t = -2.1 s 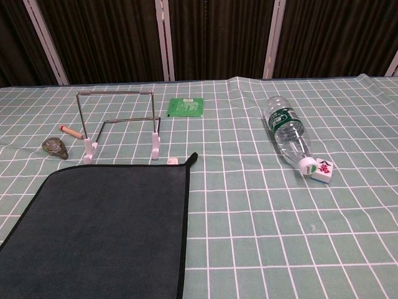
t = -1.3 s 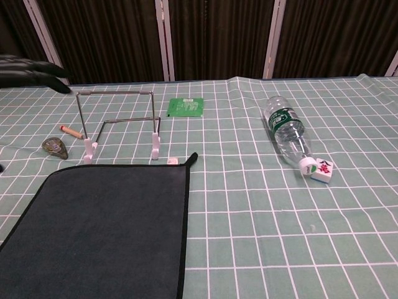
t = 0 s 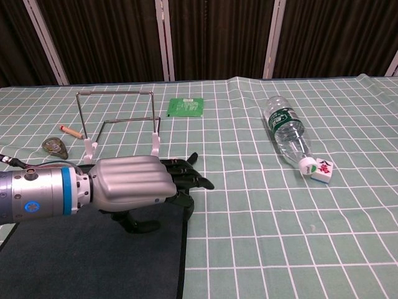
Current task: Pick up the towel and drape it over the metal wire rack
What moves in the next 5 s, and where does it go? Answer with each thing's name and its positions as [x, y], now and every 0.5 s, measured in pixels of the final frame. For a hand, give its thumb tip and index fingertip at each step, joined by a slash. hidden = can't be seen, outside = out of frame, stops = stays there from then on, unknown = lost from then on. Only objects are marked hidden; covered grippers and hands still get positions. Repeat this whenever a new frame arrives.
blue and dark grey towel: [99, 234] [99, 234] [99, 234] [94, 234] [76, 235] [54, 234] [49, 234] stops
five-fingered robot hand: [160, 225]/[186, 220] [164, 228]/[188, 223] [161, 227]/[175, 225] [149, 223]/[156, 222] [104, 208]/[113, 206] [15, 215]/[28, 212] [2, 226]/[17, 220] [0, 229]/[22, 214] [13, 236]/[66, 192] [41, 243]/[88, 213] [61, 250]/[88, 231]

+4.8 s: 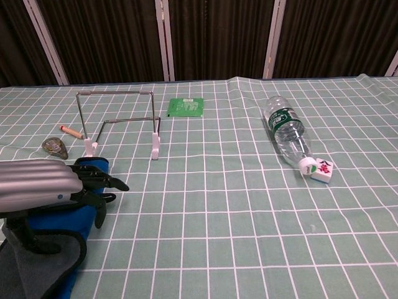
five-fingered robot hand: [60, 249]/[98, 227] [63, 250]/[70, 237] [14, 253]/[11, 245] [0, 265]/[24, 249] [0, 206]/[45, 154] [66, 212]/[106, 186] [83, 207]/[110, 191] [88, 203]/[98, 198] [72, 192]/[79, 188] [31, 171]/[50, 159] [6, 163]/[53, 102]

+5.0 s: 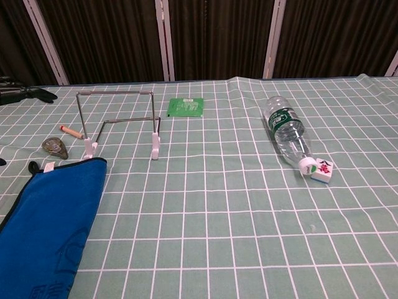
blue and dark grey towel: [45, 234] [45, 234] [45, 234] [45, 234] [45, 234] [45, 235] [45, 235] [48, 228] [49, 155] [61, 81] [70, 63]
five-fingered robot hand: [6, 163]/[53, 102] [37, 179]/[82, 139] [72, 180]/[103, 156] [81, 177]/[108, 155] [91, 175]/[111, 158] [93, 176]/[103, 165] [86, 173]/[92, 165] [63, 145]/[70, 137] [29, 71]/[37, 61] outside outside

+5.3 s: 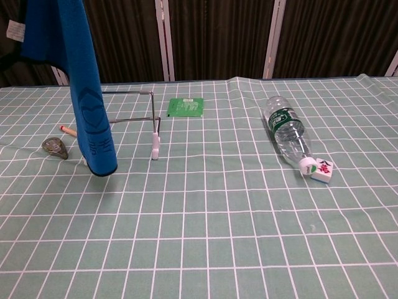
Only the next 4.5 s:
blue and dark grey towel: [70, 64] [103, 69] [75, 62] [66, 62] [86, 75] [104, 89] [113, 101] [115, 113] [114, 121] [114, 121]
five-fingered robot hand: outside outside outside outside outside [86, 16]/[94, 10] [108, 39]/[116, 30] [129, 60]/[133, 47] [127, 70]/[128, 47] [108, 65]/[118, 36]

